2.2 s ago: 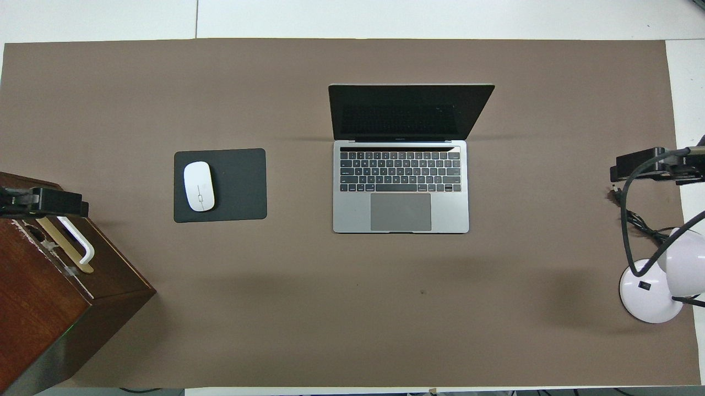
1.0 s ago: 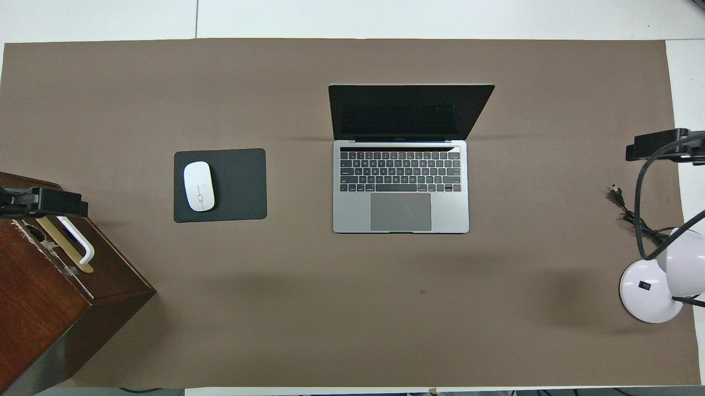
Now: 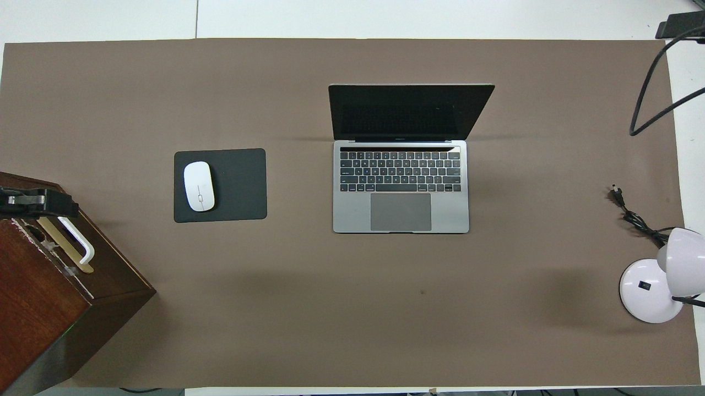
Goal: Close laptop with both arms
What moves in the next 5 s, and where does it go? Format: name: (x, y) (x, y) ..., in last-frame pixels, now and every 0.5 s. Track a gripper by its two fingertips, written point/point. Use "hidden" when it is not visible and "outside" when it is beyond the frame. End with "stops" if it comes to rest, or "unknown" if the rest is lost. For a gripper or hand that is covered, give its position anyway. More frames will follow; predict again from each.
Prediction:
robot's left gripper: (72, 209)/(34, 212) (52, 201)/(51, 201) (88, 181)/(87, 181) (155, 179)/(154, 179) (198, 186)/(198, 186) (239, 194)/(239, 194) (290, 204)/(290, 204) (312, 206)/(312, 206) (332, 214)/(332, 213) (343, 220)/(342, 220) (351, 221)/(350, 221)
robot's right gripper: outside/(664, 28) outside outside outside (411, 9)/(410, 9) (395, 18)/(394, 18) (402, 25)/(402, 25) (406, 41)/(405, 41) (403, 51)/(403, 51) (403, 74)/(402, 74) (398, 97)/(398, 97)

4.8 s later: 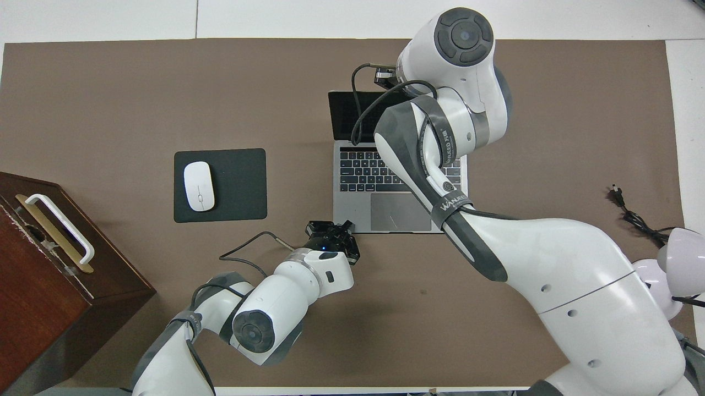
silver laptop: (404, 161) (404, 164) (404, 172) (403, 183) stops
robot's right gripper: (399, 89)/(398, 89) (396, 100)/(395, 99) (401, 117)/(401, 117) (402, 131)/(401, 131) (418, 146)/(418, 146) (426, 149)/(426, 149) (427, 153)/(426, 152) (424, 156)/(423, 156) (420, 161)/(420, 161) (421, 165)/(420, 165) (421, 167)/(420, 167)

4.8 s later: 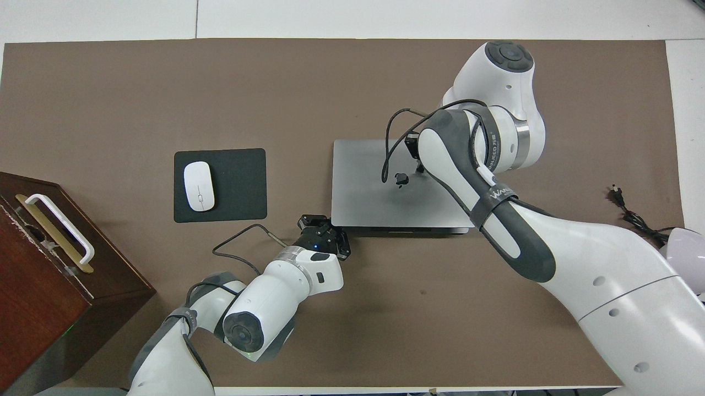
robot's left gripper: (342, 215)/(341, 215) (342, 215)/(341, 215) (342, 215)/(341, 215) (342, 215)/(341, 215) (329, 214)/(328, 213) (307, 222)/(307, 222) (275, 217)/(271, 215) (227, 206)/(194, 194) (158, 201)/(108, 193) (86, 198)/(31, 198) (38, 194)/outside
robot's right gripper: (421, 167)/(420, 166) (421, 168)/(421, 168) (417, 161)/(417, 161) (427, 100)/(427, 100) (454, 67)/(454, 66) (497, 54)/(496, 54) (553, 62)/(552, 62) (609, 91)/(571, 95) (704, 102)/(639, 109) outside/(657, 118) outside/(654, 142)

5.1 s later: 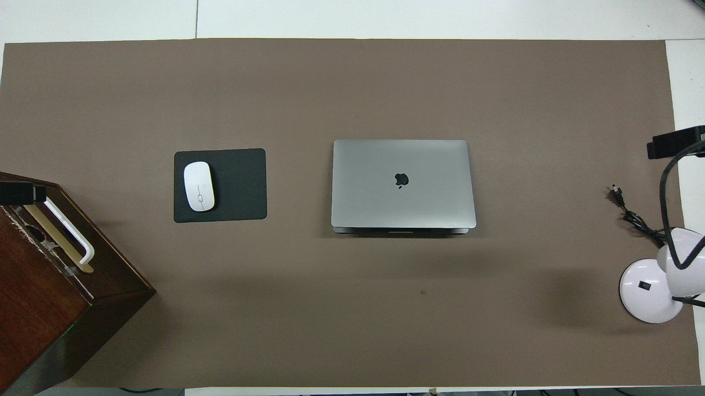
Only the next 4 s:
robot's left gripper: (37, 192)/outside (57, 188)/outside (77, 190)/(18, 189) (77, 190)/(18, 189) (77, 188)/(18, 189) (82, 187)/(23, 189) stops
robot's right gripper: outside/(654, 150) outside/(659, 157) outside/(657, 173) outside/(660, 185) stops

